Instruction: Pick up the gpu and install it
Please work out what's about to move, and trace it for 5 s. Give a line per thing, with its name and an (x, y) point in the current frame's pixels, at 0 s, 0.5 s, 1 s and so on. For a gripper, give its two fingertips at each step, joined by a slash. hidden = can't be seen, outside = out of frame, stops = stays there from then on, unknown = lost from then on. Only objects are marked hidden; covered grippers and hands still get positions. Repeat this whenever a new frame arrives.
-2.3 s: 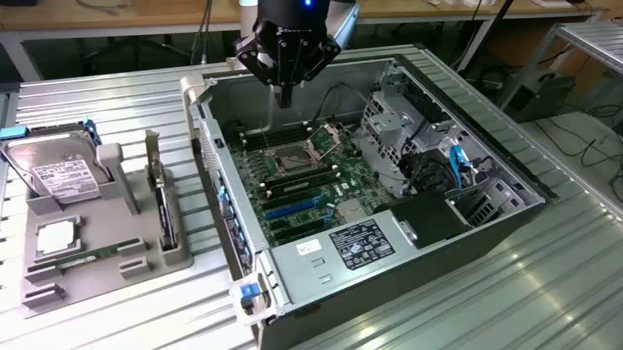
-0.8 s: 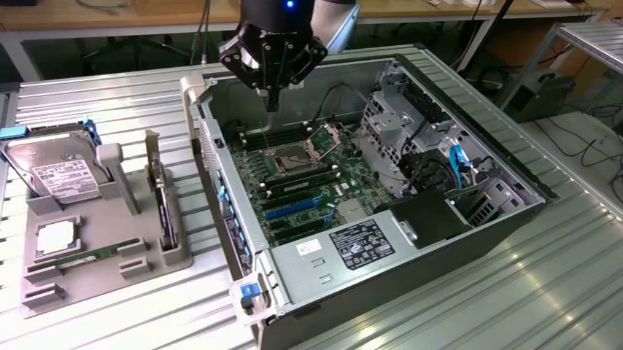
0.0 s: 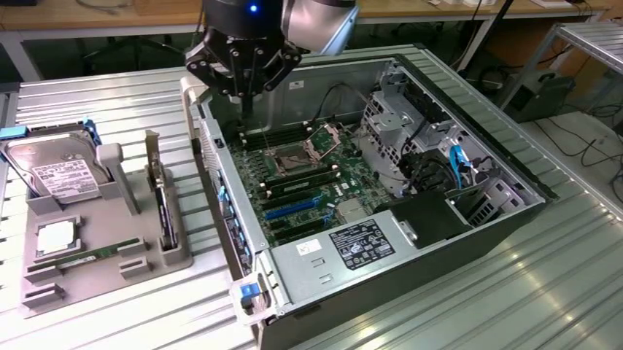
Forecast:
gripper: (308, 109)/(307, 110) (288, 115)/(288, 115) (264, 124)/(264, 124) (242, 133)/(242, 133) (228, 139)/(227, 139) (221, 141)/(221, 141) (221, 141)/(221, 141) (221, 141)/(221, 141) (223, 141)/(219, 141) (228, 141)/(213, 142) (231, 146)/(211, 147)

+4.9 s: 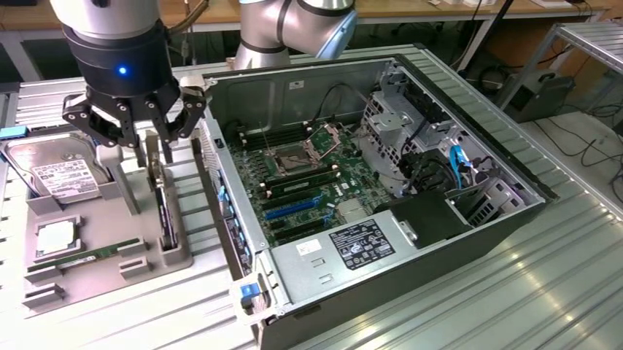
gripper: (231, 145)/(211, 146) (230, 150)/(211, 152) (230, 156)/(211, 157) (230, 160)/(211, 162) (231, 166)/(212, 167) (230, 171)/(212, 172) (230, 176)/(212, 177) (230, 180)/(212, 181) (230, 184)/(212, 185) stops

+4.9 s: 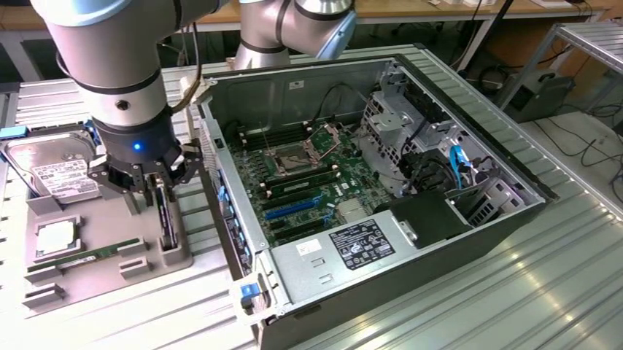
graphics card: (162, 199) (162, 199) (162, 199) (162, 199) (162, 199) (162, 199) (161, 199) (161, 197) (156, 188) (153, 178) (150, 167)
gripper: (227, 186)/(210, 187) (225, 189)/(208, 190) (225, 190)/(209, 192) (223, 191)/(211, 192) (222, 191)/(212, 192) (222, 191)/(211, 192) (222, 191)/(212, 192) (222, 187)/(211, 189) (220, 179)/(210, 180) (219, 168)/(208, 169) (219, 158)/(207, 159)

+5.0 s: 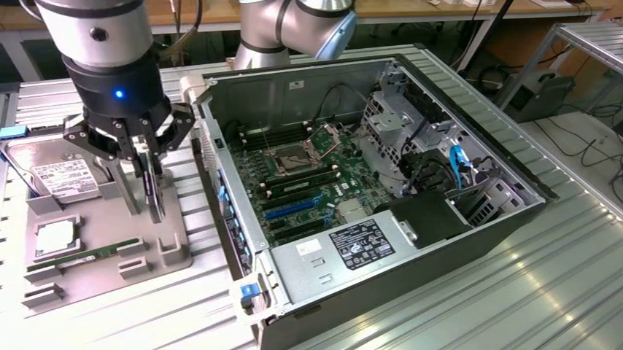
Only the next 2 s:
graphics card: (150, 167) (152, 155) (158, 146) (176, 135) (197, 123)
gripper: (219, 158)/(207, 159) (220, 148)/(208, 149) (225, 139)/(213, 139) (238, 127)/(225, 128) (261, 114)/(248, 114)

